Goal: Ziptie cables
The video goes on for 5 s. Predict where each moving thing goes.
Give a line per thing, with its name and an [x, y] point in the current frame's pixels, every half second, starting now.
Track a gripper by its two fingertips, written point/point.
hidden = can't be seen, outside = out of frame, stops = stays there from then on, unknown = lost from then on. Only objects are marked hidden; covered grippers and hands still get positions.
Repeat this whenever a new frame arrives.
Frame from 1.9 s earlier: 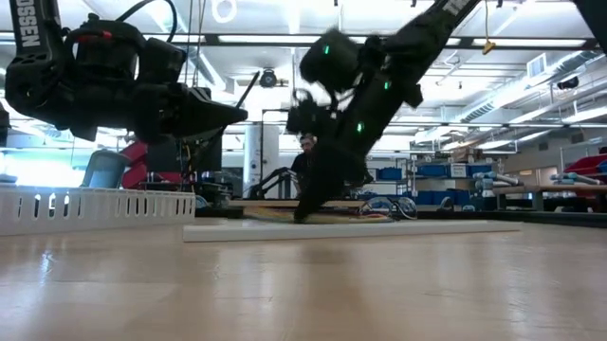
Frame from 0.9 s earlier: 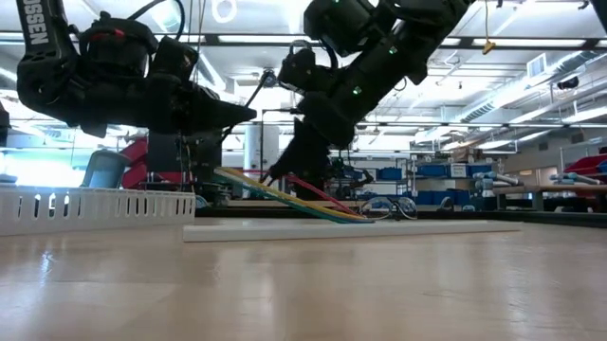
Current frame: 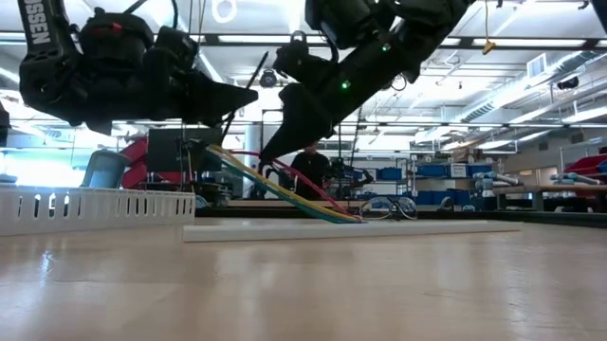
multicolored cable bundle: [286, 189] [278, 183] [280, 192] [282, 202] [276, 196] [282, 206] [284, 214] [285, 217] [285, 213] stops
black zip tie: [233, 115] [254, 132] [258, 137] [261, 142] [266, 152] [272, 161] [276, 166] [276, 169] [277, 161] stops
black zip tie: [357, 131] [354, 131] [352, 134] [351, 137] [347, 137] [350, 137] [361, 151] [378, 156] [372, 150] [359, 144] [355, 139]
robot's left gripper: [258, 95]/[258, 95] [282, 116]/[282, 116] [283, 136]/[283, 136] [286, 127]/[286, 127] [297, 137]/[297, 137] [305, 131]/[305, 131] [304, 149]/[304, 149] [304, 150]/[304, 150] [301, 147]/[301, 147] [302, 132]/[302, 132] [302, 135]/[302, 135]
robot's right gripper: [261, 156]/[261, 156] [253, 148]/[254, 148] [274, 173]/[276, 173] [307, 215]/[305, 212] [284, 201]/[284, 200] [290, 205]/[290, 204] [312, 191]/[312, 190] [381, 184]/[380, 181] [435, 165]/[440, 168] [324, 155]/[329, 157] [296, 123]/[299, 128]

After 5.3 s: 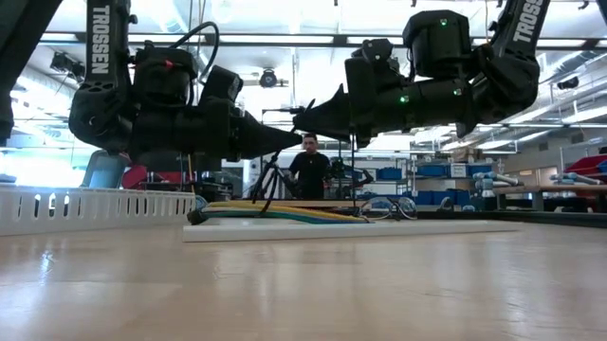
black zip tie: [280, 159] [281, 163] [282, 169] [278, 172] [270, 173] [270, 173] [270, 172] [275, 170] [281, 165] [285, 162] [287, 161]
black zip tie: [353, 135] [351, 135] [349, 134] [346, 136] [340, 139] [340, 140] [339, 140] [340, 139] [347, 137] stops
robot's left gripper: [302, 140]/[302, 140] [301, 148]/[302, 147] [298, 148]/[299, 141] [293, 160]/[293, 158] [291, 164]/[292, 161] [286, 149]/[285, 145] [290, 149]/[290, 145] [288, 151]/[288, 151] [289, 150]/[289, 150] [296, 133]/[296, 133] [295, 134]/[295, 134]
robot's right gripper: [294, 120]/[296, 123] [296, 132]/[296, 132] [298, 139]/[298, 139] [289, 141]/[289, 141] [285, 146]/[285, 146] [285, 143]/[285, 143] [284, 139]/[284, 139] [284, 137]/[285, 137] [300, 116]/[302, 122] [310, 142]/[312, 146] [289, 151]/[292, 154]

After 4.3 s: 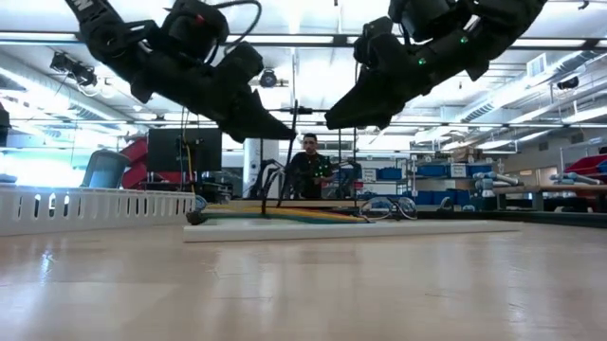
multicolored cable bundle: [285, 213] [288, 213] [291, 212] [293, 212] [294, 209] [296, 205] [296, 208] [295, 213] [294, 217] stops
black zip tie: [285, 162] [286, 161] [288, 161] [289, 159] [294, 149] [297, 141] [296, 147] [293, 151] [289, 154] [286, 153] [283, 155]
black zip tie: [355, 135] [351, 138] [347, 141] [345, 143] [347, 143] [351, 143] [351, 142] [333, 155] [316, 169] [305, 172] [297, 179]
robot's left gripper: [295, 137]/[295, 137] [294, 136]/[294, 136] [296, 132]/[296, 132] [297, 129]/[297, 129] [303, 114]/[303, 114] [304, 106]/[304, 106] [302, 113]/[302, 113] [304, 107]/[304, 107] [300, 114]/[300, 114] [291, 109]/[291, 109] [286, 110]/[286, 110]
robot's right gripper: [325, 117]/[326, 123] [287, 145]/[290, 148] [291, 154]/[291, 154] [291, 154]/[291, 154] [297, 168]/[297, 168] [298, 168]/[298, 168] [297, 160]/[298, 162] [293, 154]/[295, 157] [269, 198]/[270, 198] [270, 202]/[270, 202] [274, 209]/[274, 210]

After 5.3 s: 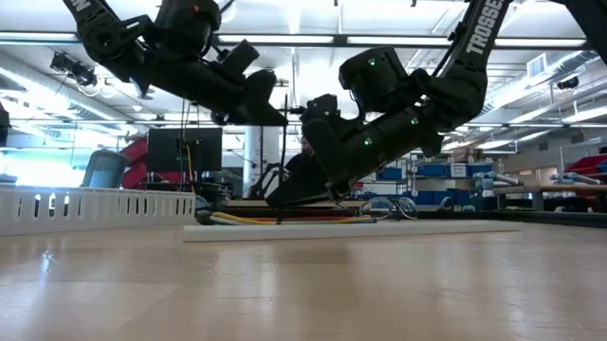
black zip tie: [283, 159] [291, 151] [283, 125] stops
black zip tie: [296, 181] [299, 167] [302, 164] [302, 164] [302, 164] [302, 164] [302, 164] [302, 164] [302, 164] [302, 164] [326, 165]
white slotted plastic tray: [95, 208] [95, 208] [95, 208] [95, 208] [95, 208] [95, 208] [95, 208] [95, 208] [116, 199] [174, 205] [241, 208]
robot's left gripper: [286, 123]/[288, 122] [296, 121]/[300, 122] [254, 131]/[252, 135] [218, 135]/[218, 137] [227, 161]/[227, 162] [202, 167]/[205, 166] [147, 173]/[155, 174] [124, 193]/[133, 196] [174, 193]/[175, 194] [244, 204]/[244, 205] [326, 205]/[326, 205]
robot's right gripper: [269, 201]/[271, 203] [298, 162]/[302, 166] [364, 158]/[365, 158] [414, 177]/[416, 178] [374, 176]/[379, 179] [353, 172]/[357, 176] [365, 186]/[369, 189] [366, 186]/[370, 189] [366, 185]/[370, 188] [378, 149]/[381, 153] [388, 125]/[390, 129]

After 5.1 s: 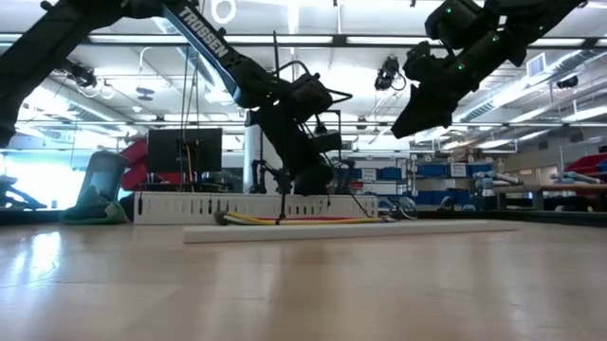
multicolored cable bundle: [303, 219] [303, 219] [303, 219] [303, 219] [303, 219] [303, 219] [303, 219] [303, 219] [306, 217] [309, 215] [318, 212]
black zip tie: [332, 165] [331, 164] [331, 164] [330, 164] [329, 164] [329, 164] [329, 164] [330, 163] [336, 162] [341, 160] [346, 136]
robot's left gripper: [325, 207]/[326, 208] [324, 195]/[327, 199] [316, 131]/[317, 130] [270, 111]/[269, 107] [243, 160]/[238, 163] [237, 166]/[231, 173] [234, 173]/[219, 186] [230, 210]/[213, 224] [235, 211]/[219, 224] [226, 205]/[226, 206] [228, 155]/[227, 155]
robot's right gripper: [391, 129]/[394, 133] [402, 143]/[405, 146] [413, 165]/[417, 169] [416, 168]/[421, 172] [383, 195]/[389, 198] [377, 203]/[387, 209] [376, 202]/[390, 210] [376, 205]/[391, 213] [376, 223]/[387, 223] [380, 214]/[381, 213] [371, 163]/[371, 163]

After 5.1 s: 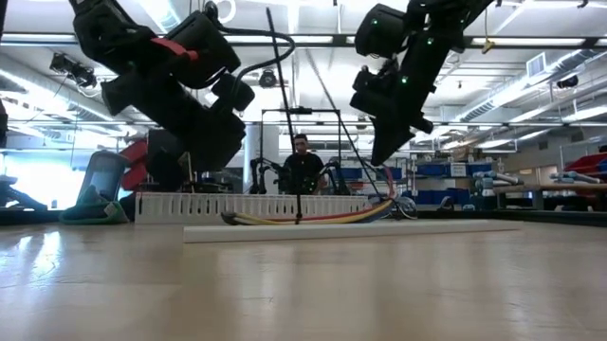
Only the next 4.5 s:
multicolored cable bundle: [320, 211] [330, 216] [330, 216] [330, 216] [330, 216] [330, 216] [330, 216] [333, 210] [330, 207] [329, 207]
black zip tie: [288, 118] [303, 121] [303, 120] [303, 123] [293, 123] [297, 124] [299, 125] [291, 127] [274, 138] [277, 135]
black zip tie: [347, 131] [358, 141] [358, 141] [358, 139] [356, 139] [359, 136] [358, 137] [360, 131] [353, 126] [350, 122]
robot's left gripper: [228, 152]/[228, 152] [244, 187]/[242, 190] [260, 184]/[250, 197] [254, 197]/[245, 203] [254, 217]/[247, 223] [268, 204]/[258, 214] [268, 218]/[261, 224] [262, 186]/[262, 186] [264, 145]/[264, 145] [257, 175]/[252, 179]
robot's right gripper: [373, 164]/[373, 164] [391, 184]/[391, 184] [388, 185]/[388, 185] [386, 184]/[386, 184] [385, 184]/[385, 184] [385, 184]/[385, 184] [384, 184]/[384, 184] [381, 180]/[381, 180] [363, 126]/[363, 126] [375, 144]/[375, 144]

